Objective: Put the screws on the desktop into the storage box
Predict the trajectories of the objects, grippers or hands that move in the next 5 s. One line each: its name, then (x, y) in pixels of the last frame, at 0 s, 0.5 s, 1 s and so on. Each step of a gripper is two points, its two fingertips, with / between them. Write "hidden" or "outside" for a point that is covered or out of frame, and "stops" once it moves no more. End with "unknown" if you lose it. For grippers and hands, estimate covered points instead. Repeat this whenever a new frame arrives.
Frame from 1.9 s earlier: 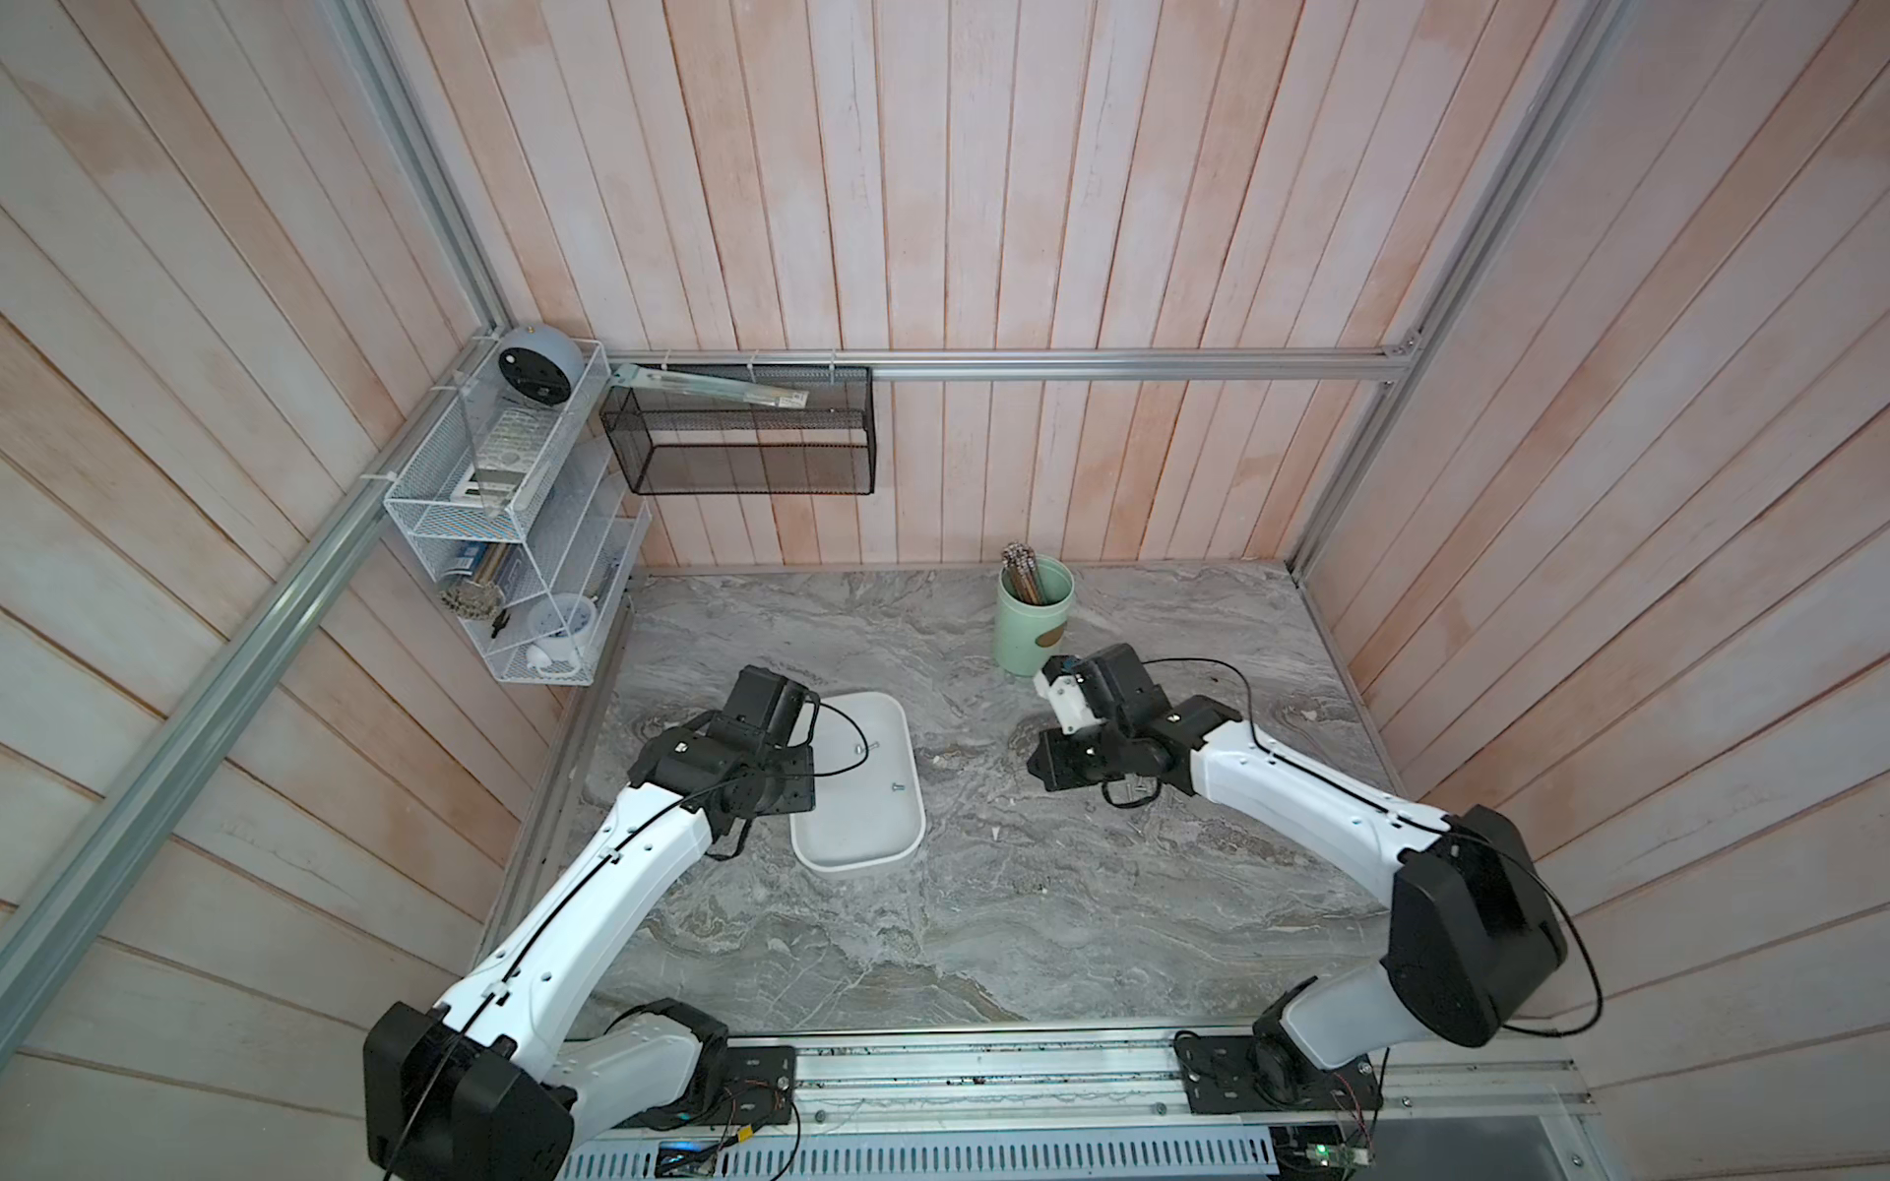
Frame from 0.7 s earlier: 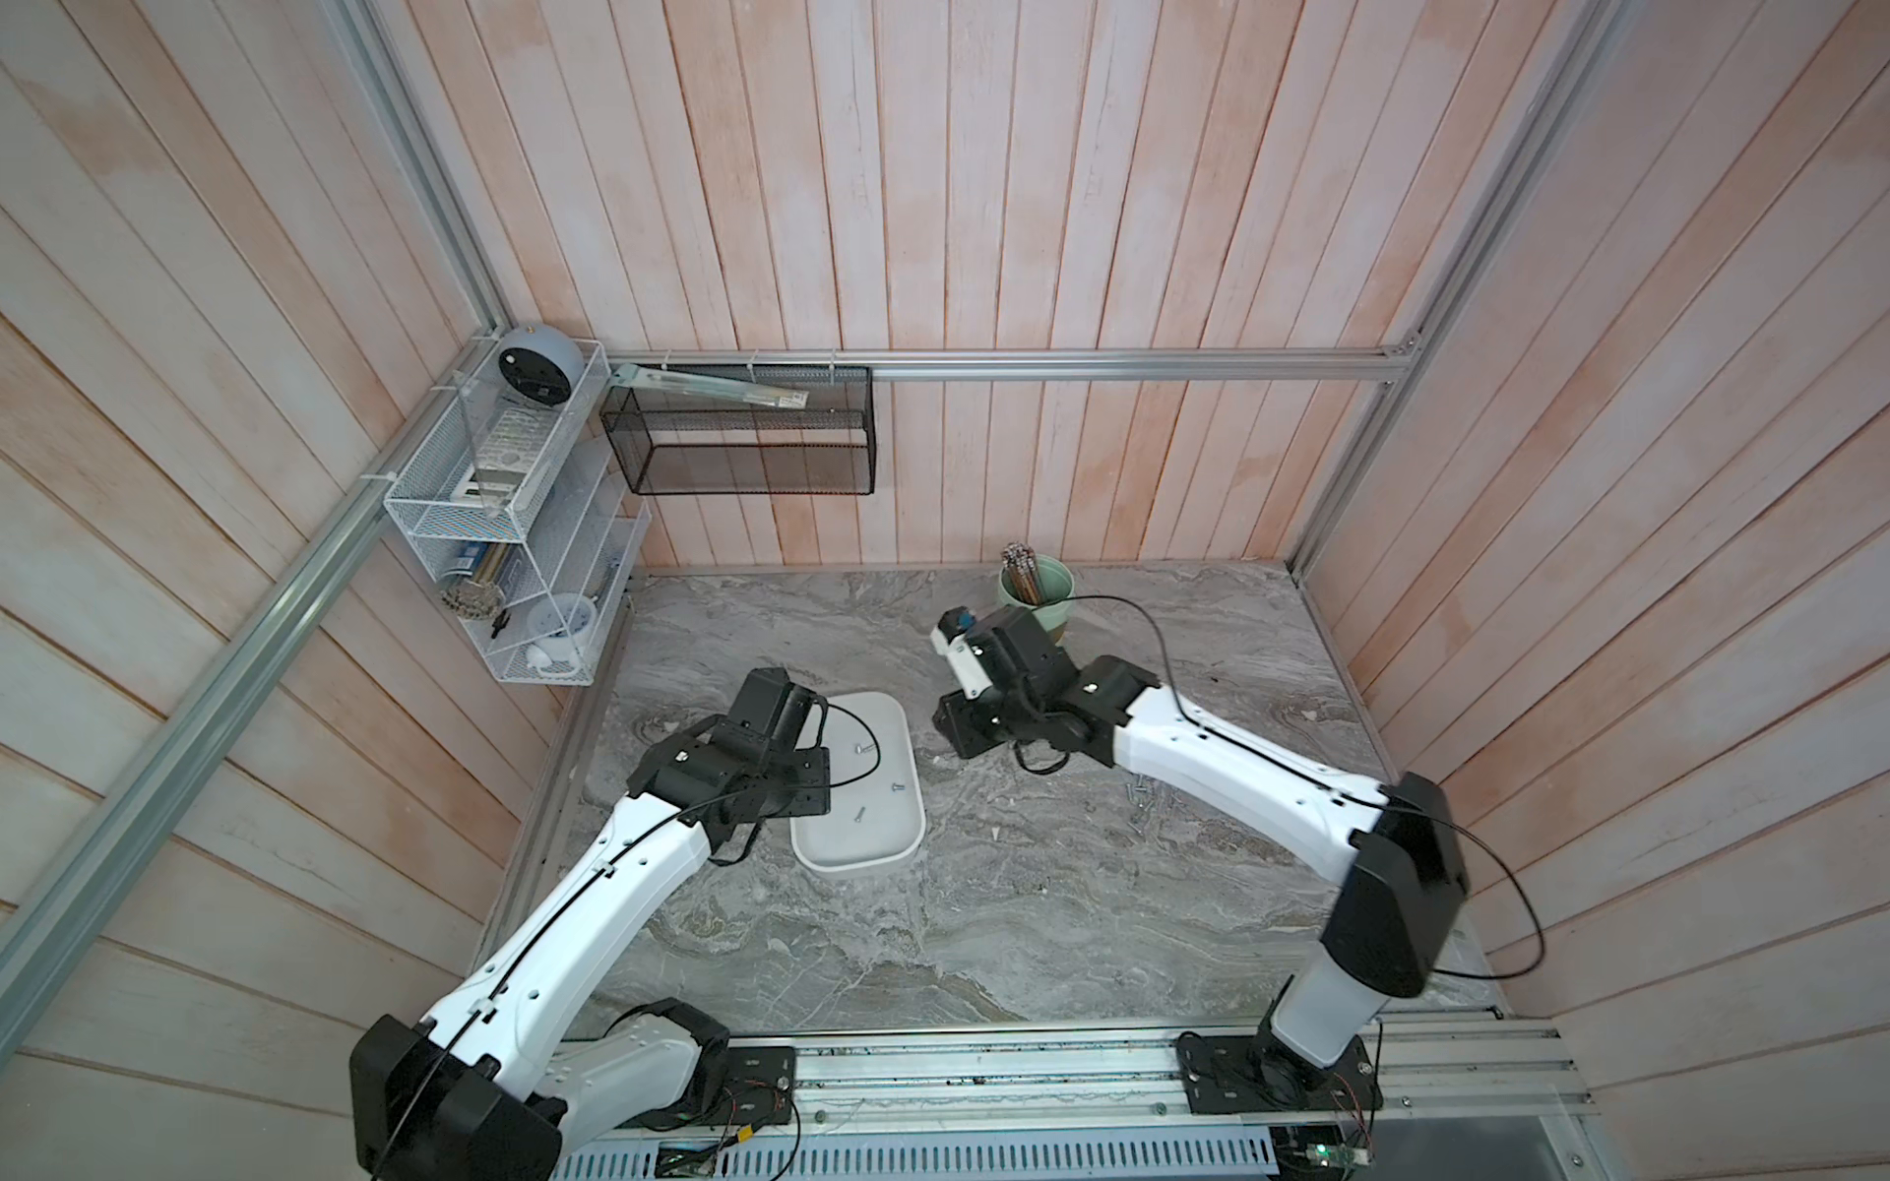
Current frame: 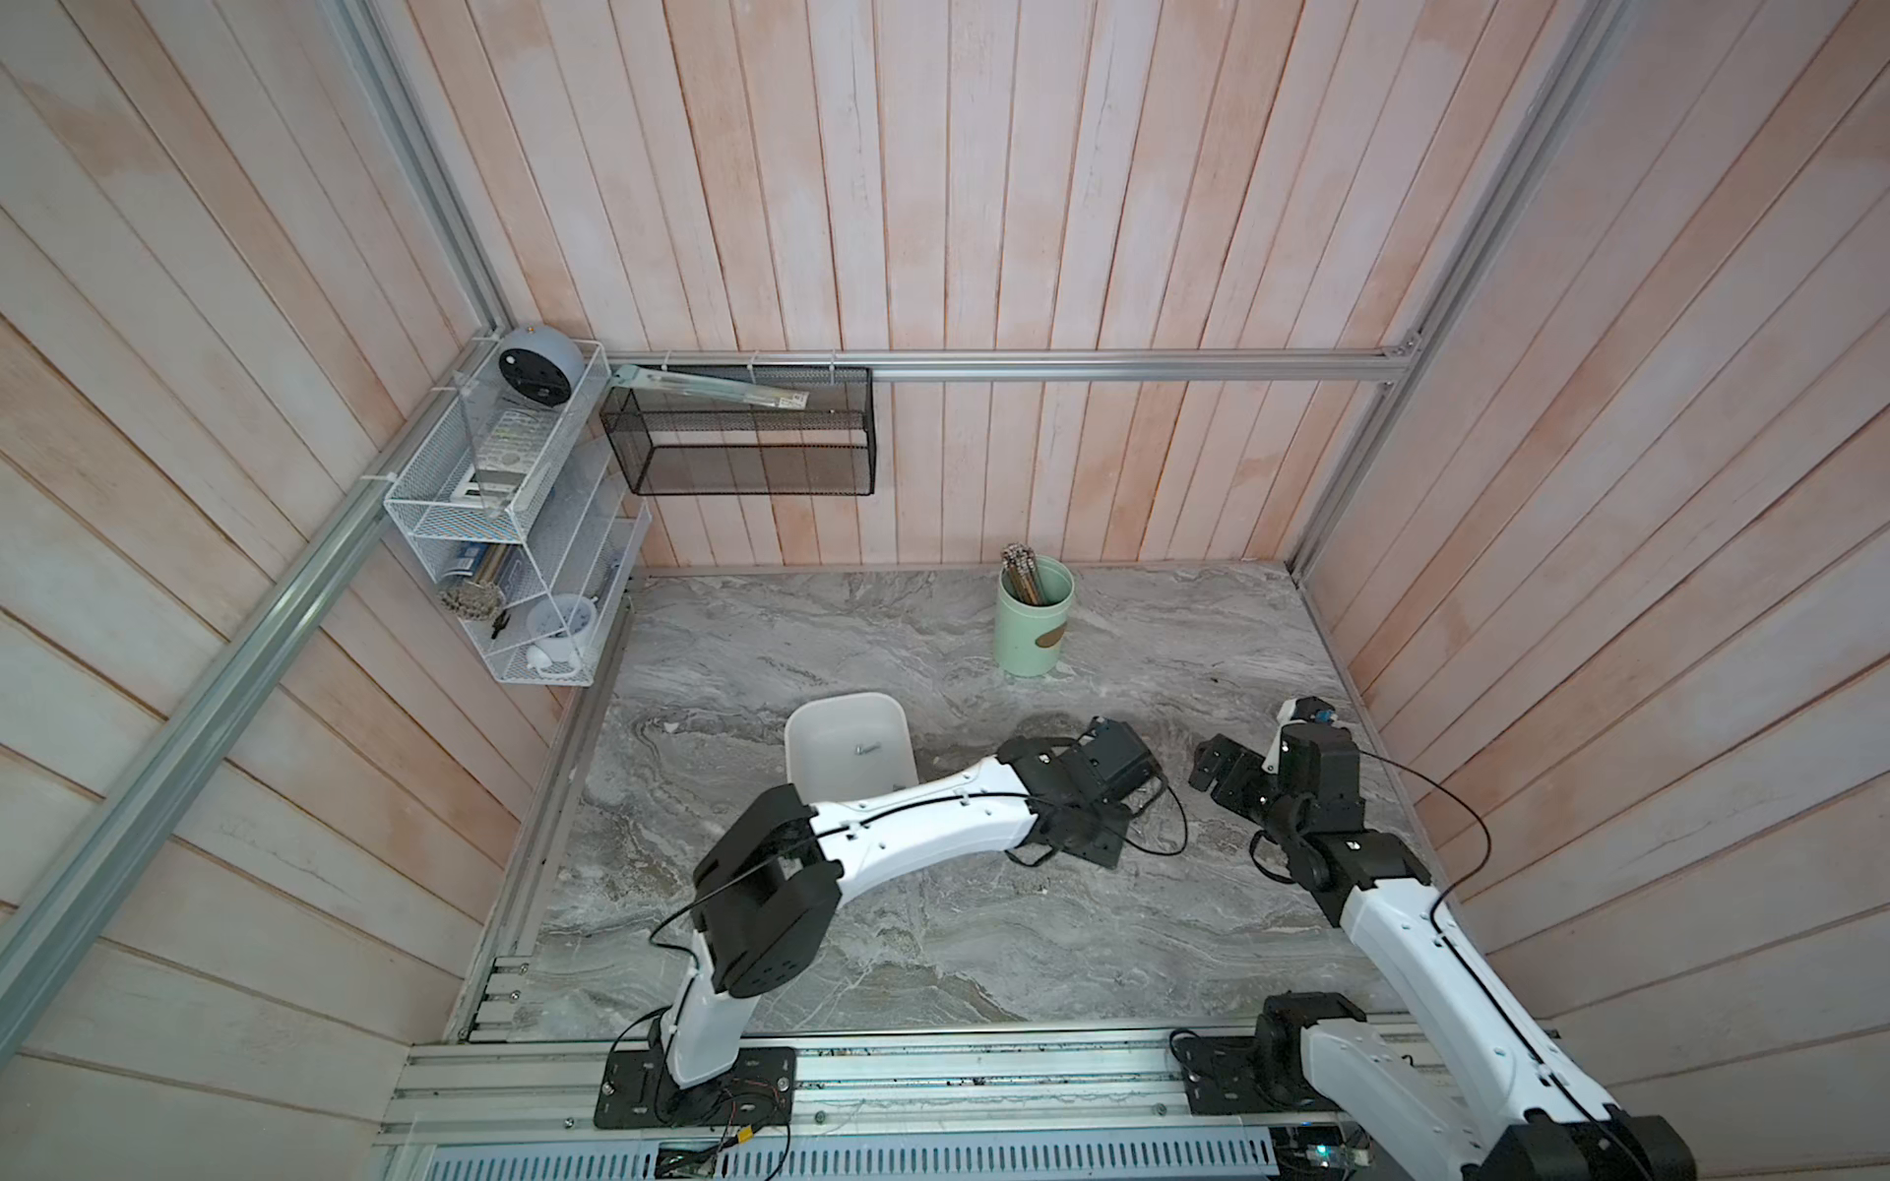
small silver screw: (1158, 812) hidden hidden hidden hidden hidden hidden hidden hidden hidden (880, 788)
left gripper: (1101, 812)/(1093, 830) (1158, 803)/(1149, 821) (1160, 806)/(1151, 821) (1161, 806)/(1154, 818) (1159, 809)/(1156, 815) (1150, 810)/(1148, 815) (1123, 806)/(1120, 812) (1071, 779)/(1068, 785) (926, 759)/(924, 765) (877, 771)/(877, 776) (862, 750)/(865, 768)

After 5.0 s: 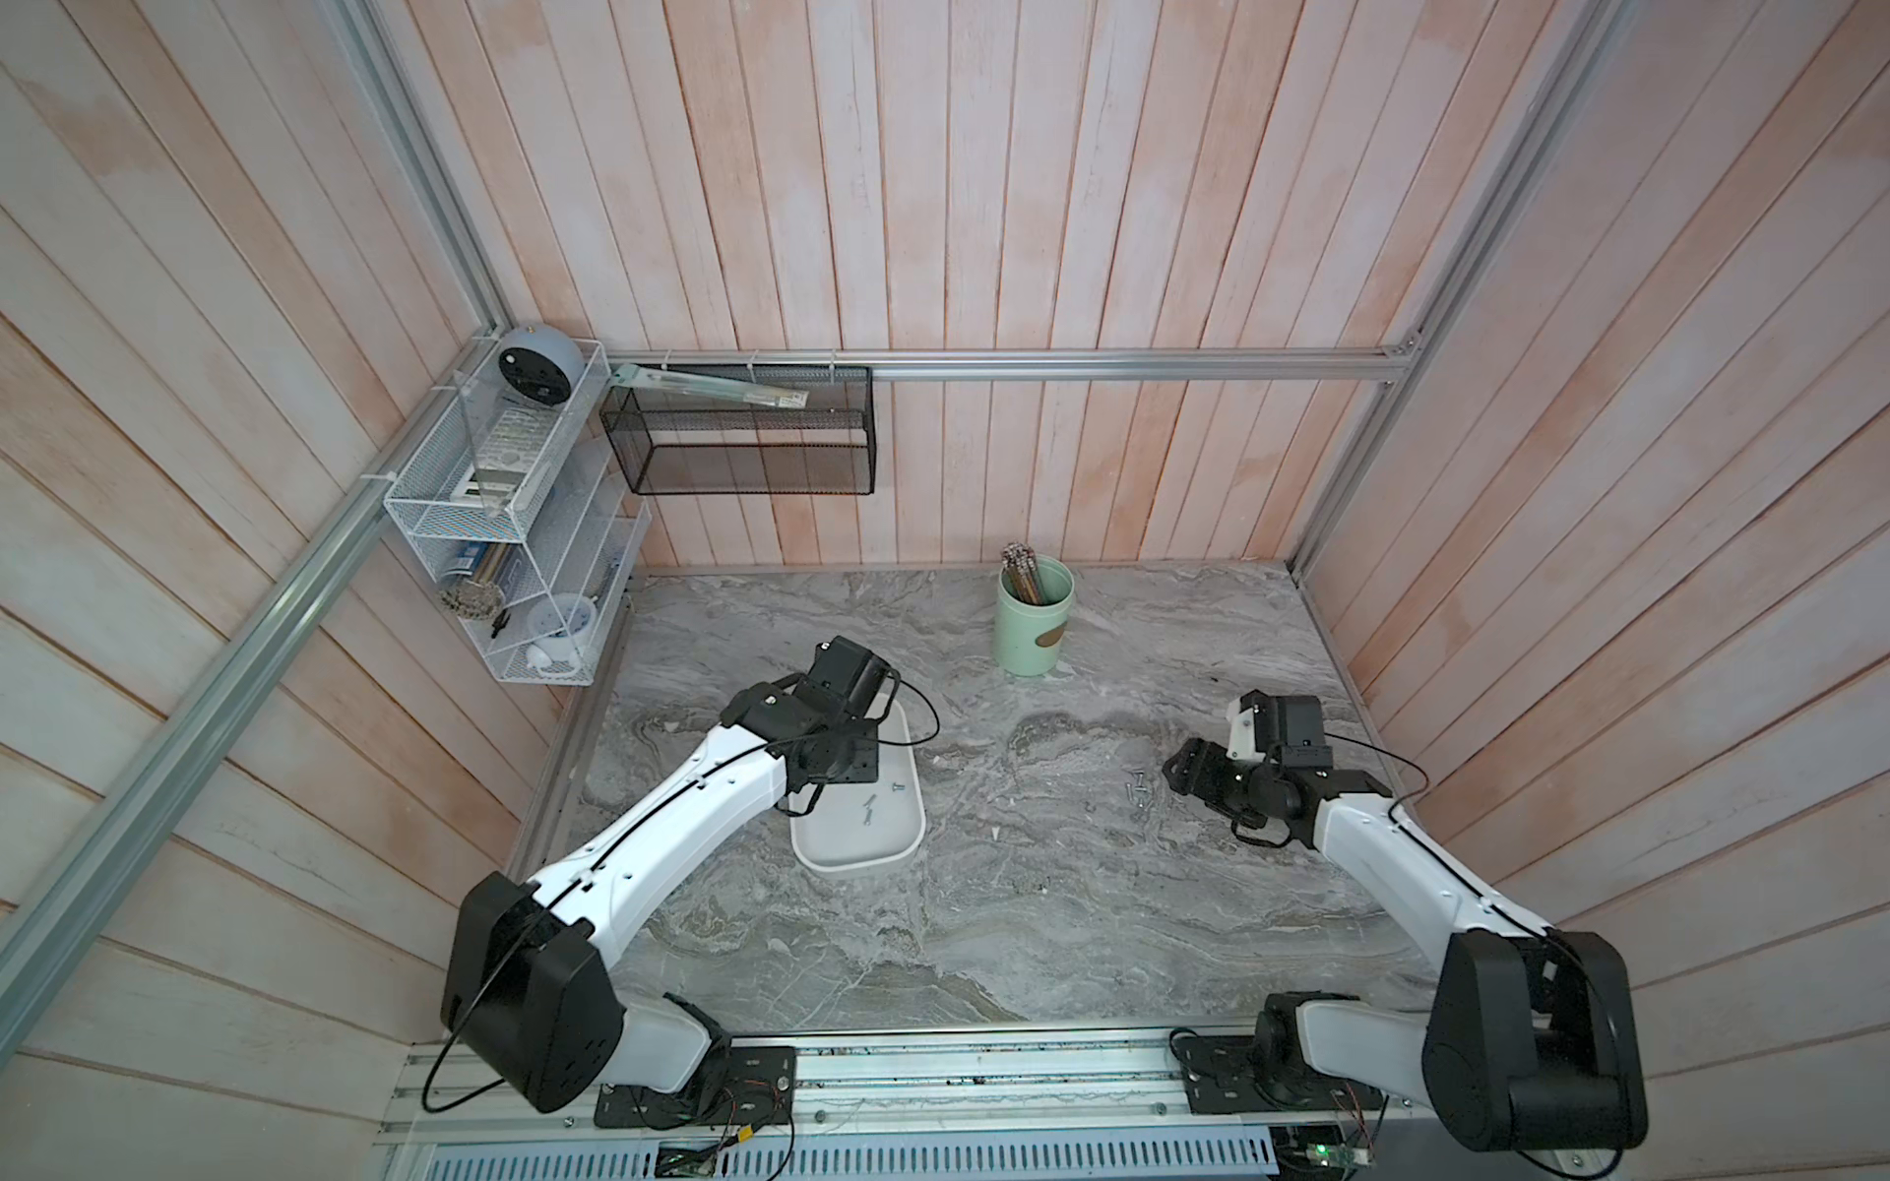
left gripper: (862, 750)/(865, 768) (835, 779)/(841, 797) (830, 788)/(836, 806) (830, 788)/(836, 806) (830, 788)/(836, 806) (829, 788)/(835, 806) (826, 788)/(832, 806) (824, 788)/(830, 806) (842, 783)/(846, 801) (962, 788)/(959, 805) (1088, 800)/(1078, 817)
right gripper: (1163, 779)/(1170, 759) (1146, 799)/(1150, 782) (1142, 798)/(1144, 786) (1136, 800)/(1136, 792) (1133, 799)/(1133, 793) (1083, 776)/(1083, 770) (968, 755)/(968, 749) (881, 775)/(881, 767) (962, 746)/(967, 726) (1131, 748)/(1144, 719) (1197, 777)/(1214, 747)

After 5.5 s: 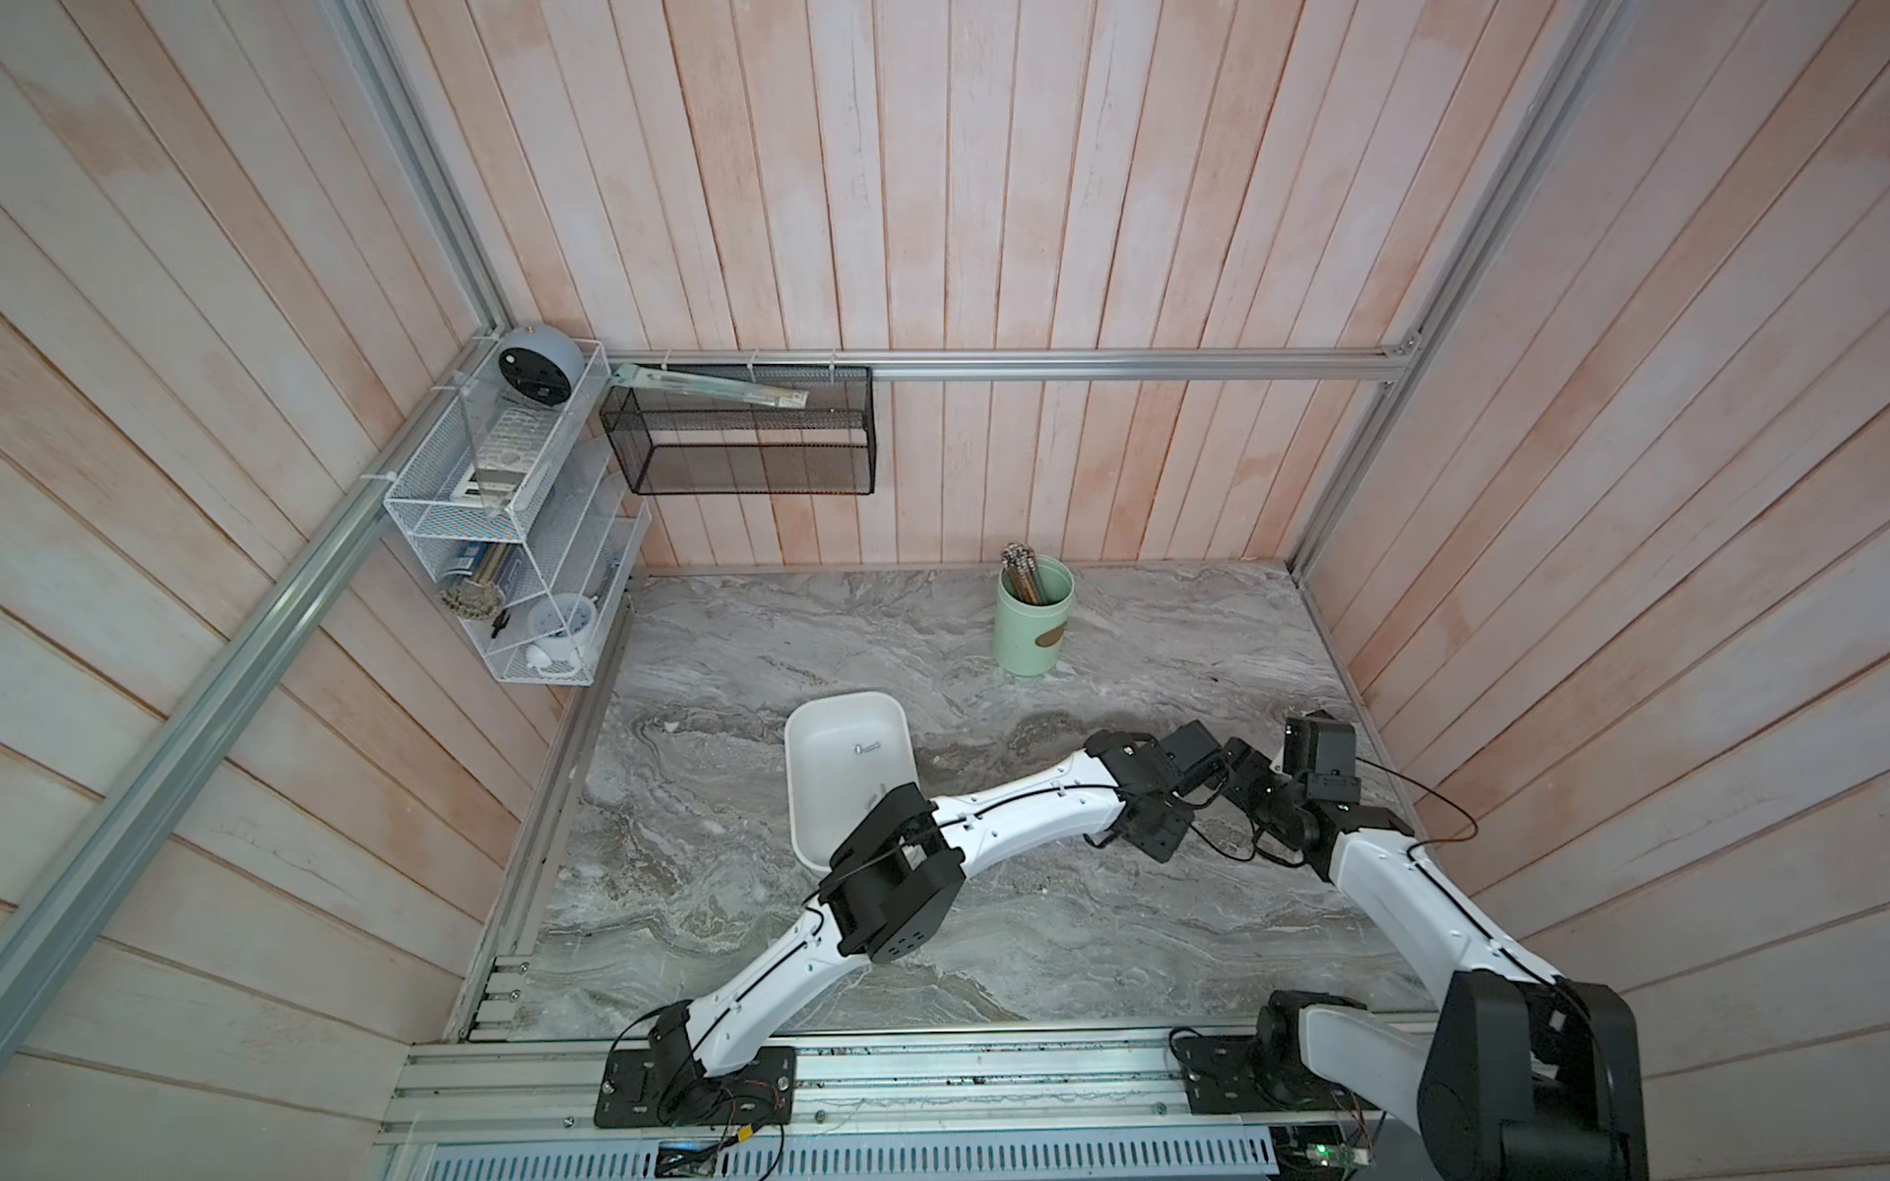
left gripper: (1155, 806)/(1143, 821) (1152, 802)/(1142, 815) (1148, 801)/(1140, 812) (1146, 803)/(1143, 809) (1146, 803)/(1143, 809) (1133, 807)/(1130, 813) (1094, 799)/(1091, 804) (985, 766)/(982, 772) (873, 777)/(874, 786) (864, 768)/(868, 786) (844, 755)/(850, 772)
right gripper: (1208, 782)/(1225, 753) (1207, 781)/(1224, 752) (1205, 779)/(1223, 750) (1205, 779)/(1223, 750) (1203, 779)/(1221, 752) (1196, 779)/(1213, 754) (1187, 780)/(1200, 757) (1174, 780)/(1183, 760) (1156, 773)/(1165, 755) (1134, 774)/(1141, 758) (1124, 783)/(1126, 769)

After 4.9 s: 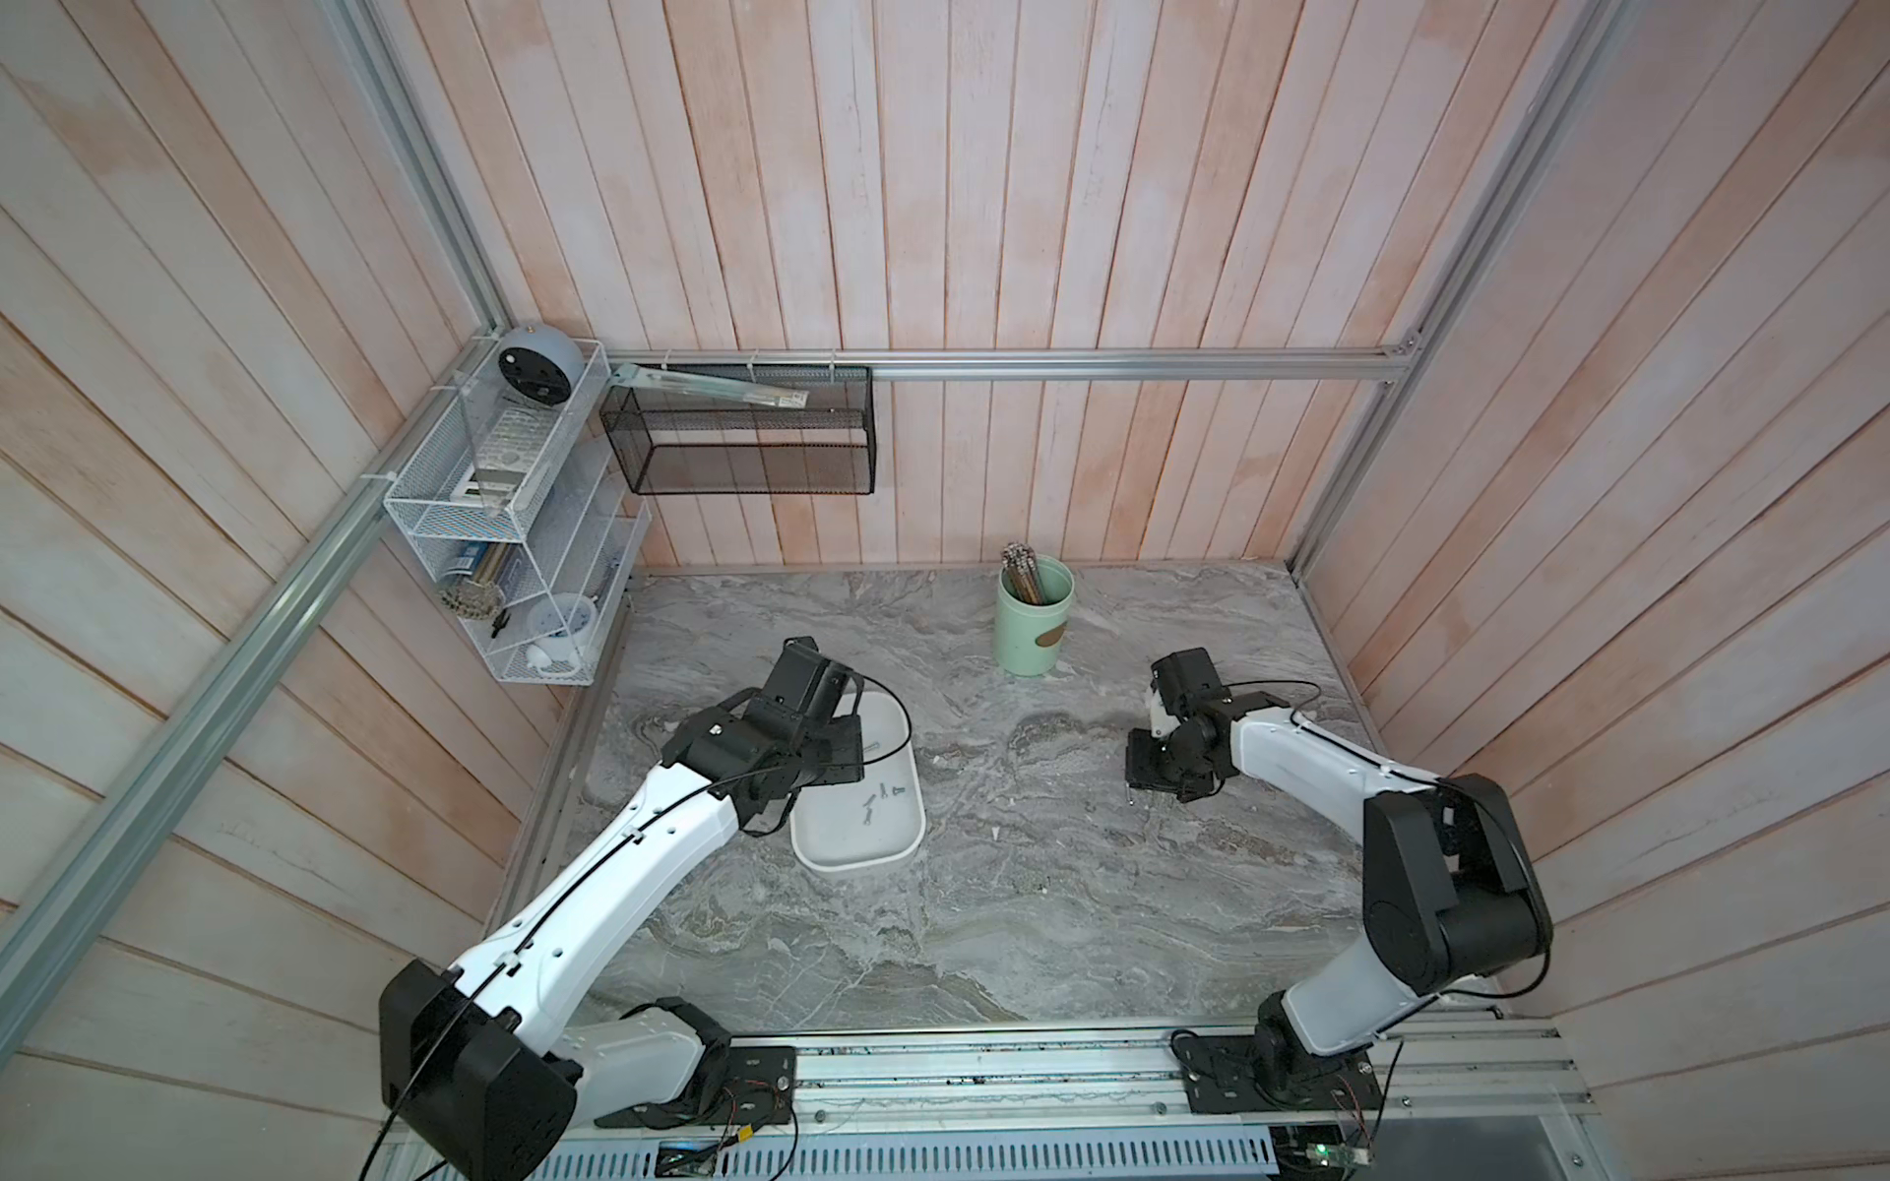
left gripper: (847, 750)/(854, 768) (836, 768)/(842, 785) (836, 768)/(842, 785) (833, 768)/(839, 785) (829, 768)/(835, 785) (822, 768)/(828, 785) (818, 768)/(824, 785) (829, 768)/(834, 786) (990, 777)/(984, 795) (1128, 791)/(1116, 806) (1140, 794)/(1128, 809)
right gripper: (1128, 782)/(1131, 768) (1113, 785)/(1113, 774) (1110, 788)/(1110, 779) (1107, 788)/(1107, 782) (1048, 767)/(1048, 761) (950, 756)/(951, 748) (885, 769)/(888, 757) (1005, 716)/(1012, 698) (1189, 774)/(1198, 750) (1211, 782)/(1220, 756) (1205, 785)/(1214, 762)

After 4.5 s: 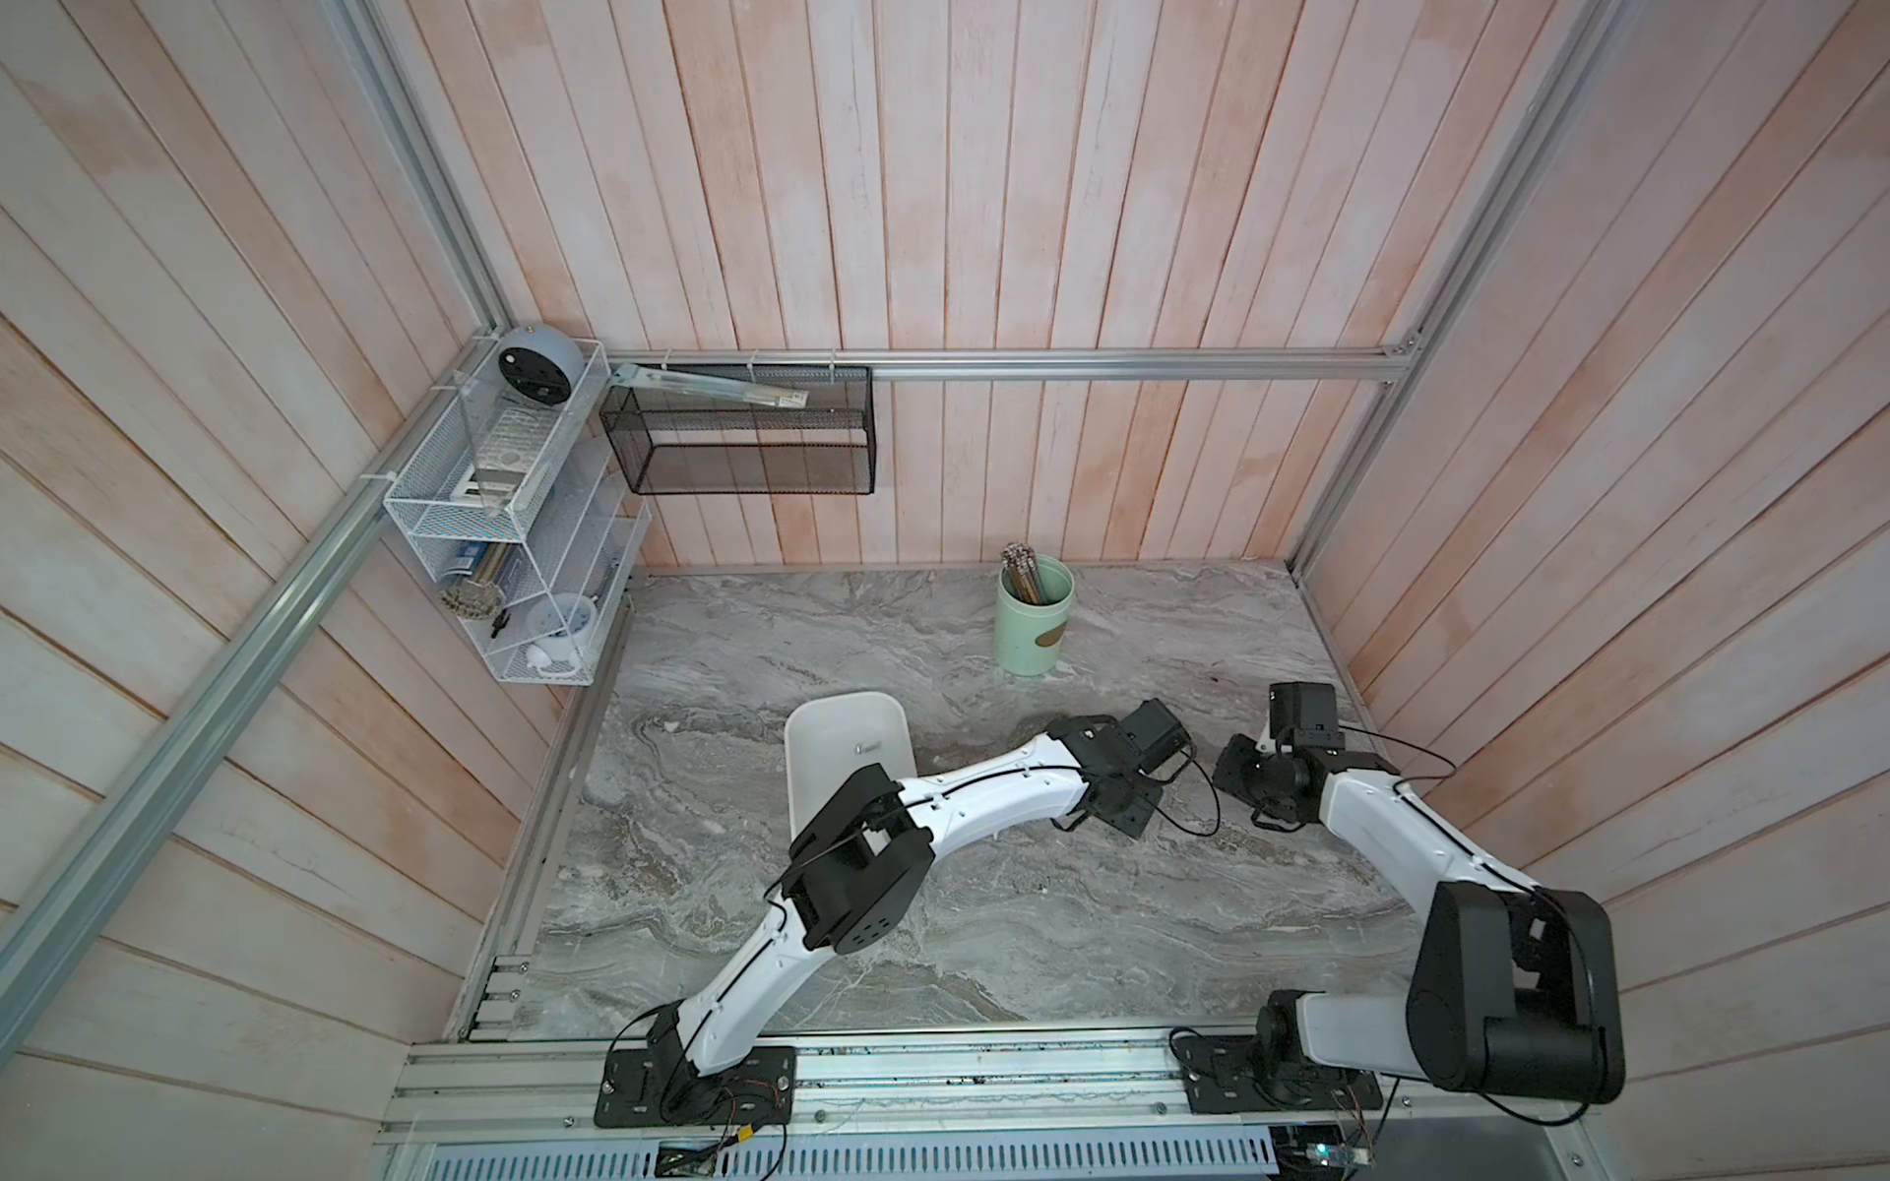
left gripper: (1128, 791)/(1116, 806) (1140, 794)/(1128, 809) (1143, 794)/(1134, 806) (1143, 794)/(1134, 806) (1143, 797)/(1140, 803) (1137, 797)/(1134, 803) (1110, 806)/(1107, 812) (1078, 782)/(1075, 788) (918, 782)/(916, 788) (876, 789)/(878, 800) (854, 770)/(860, 786)
right gripper: (1211, 782)/(1220, 756) (1205, 785)/(1214, 762) (1202, 785)/(1211, 762) (1199, 785)/(1208, 762) (1196, 785)/(1205, 762) (1196, 782)/(1205, 762) (1193, 782)/(1199, 765) (1187, 779)/(1193, 765) (1167, 785)/(1172, 771) (1136, 783)/(1142, 768) (1132, 787)/(1136, 772)

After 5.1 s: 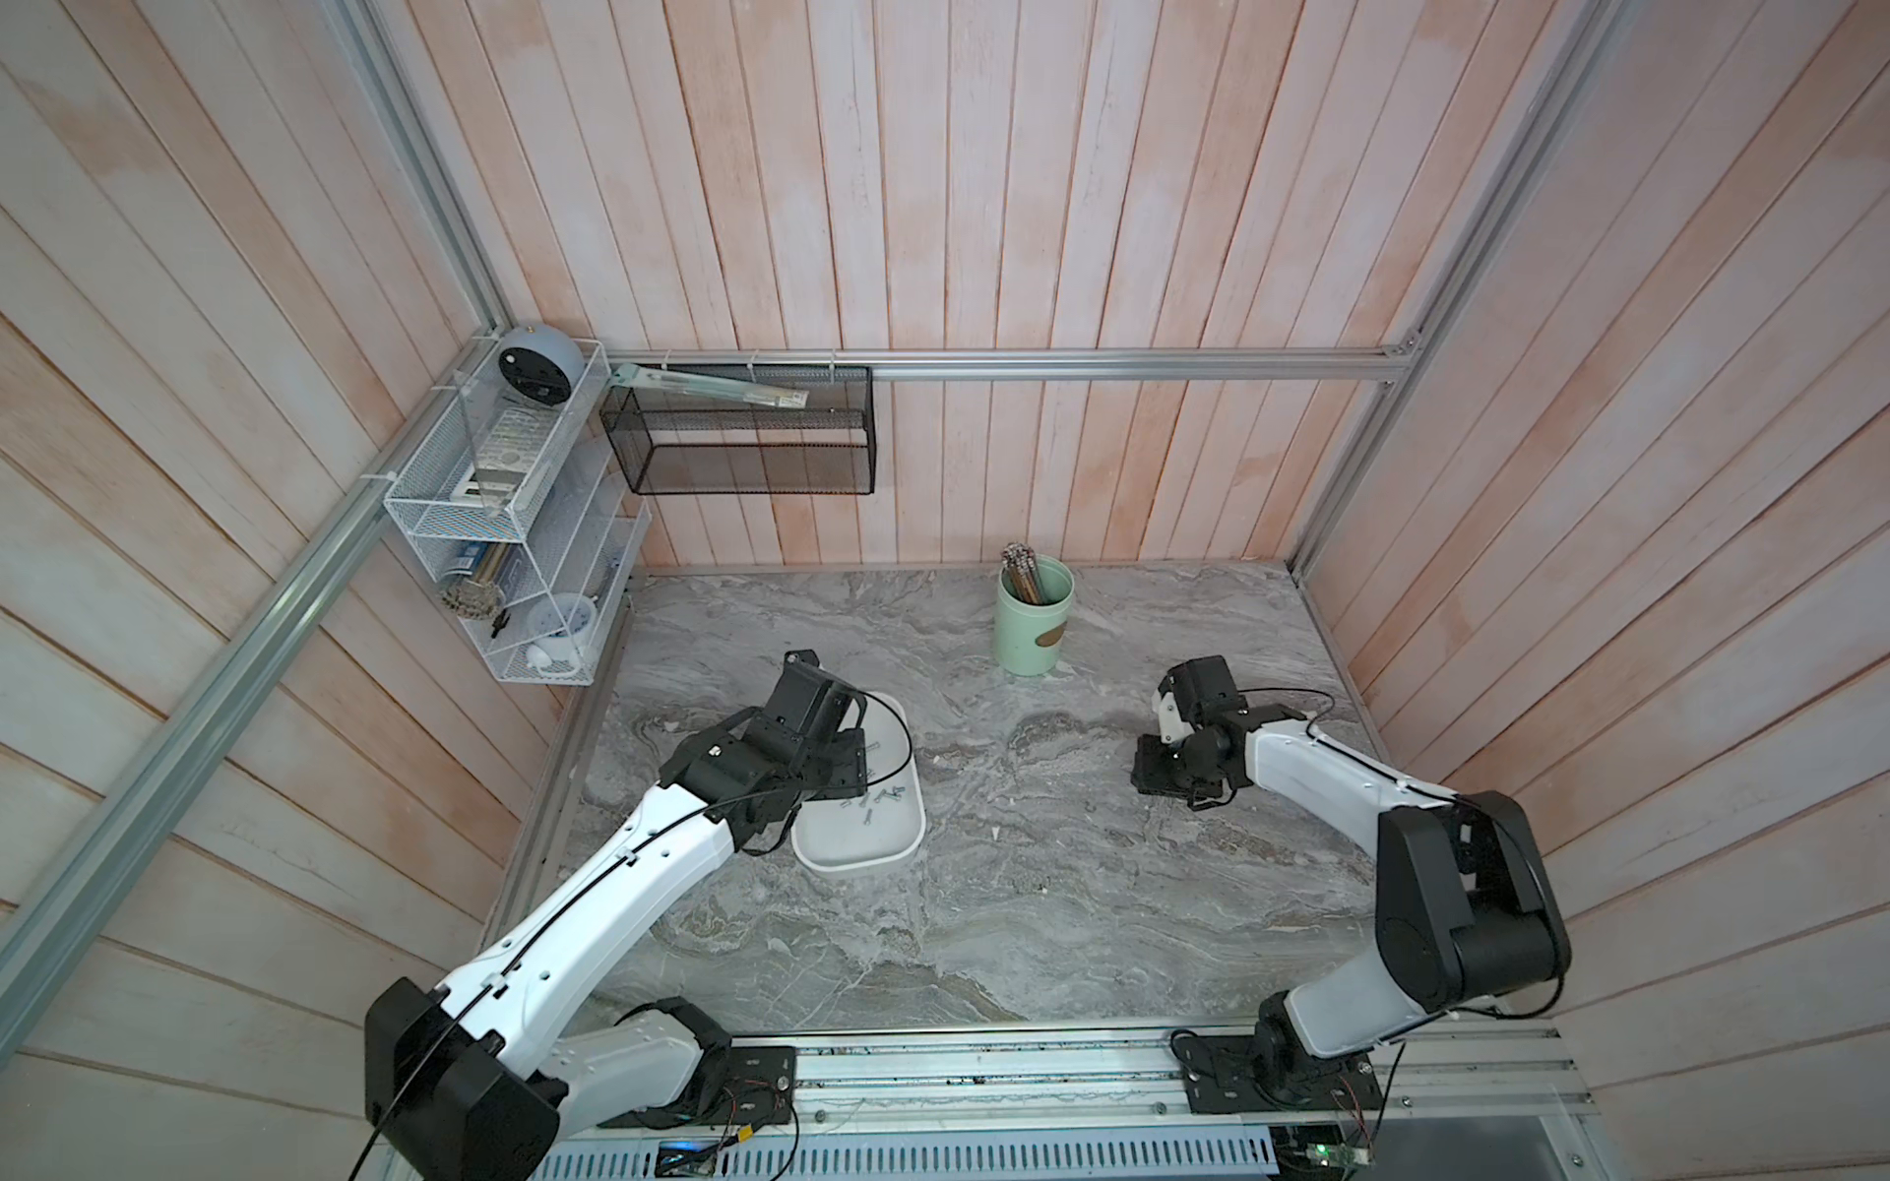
right gripper: (1134, 788)/(1137, 774) (1130, 796)/(1130, 782) (1128, 791)/(1128, 782) (1126, 787)/(1126, 781) (1109, 780)/(1109, 774) (1007, 777)/(1007, 772) (886, 784)/(887, 777) (900, 774)/(903, 757) (1025, 756)/(1026, 730) (1125, 772)/(1130, 752) (1119, 788)/(1119, 777)

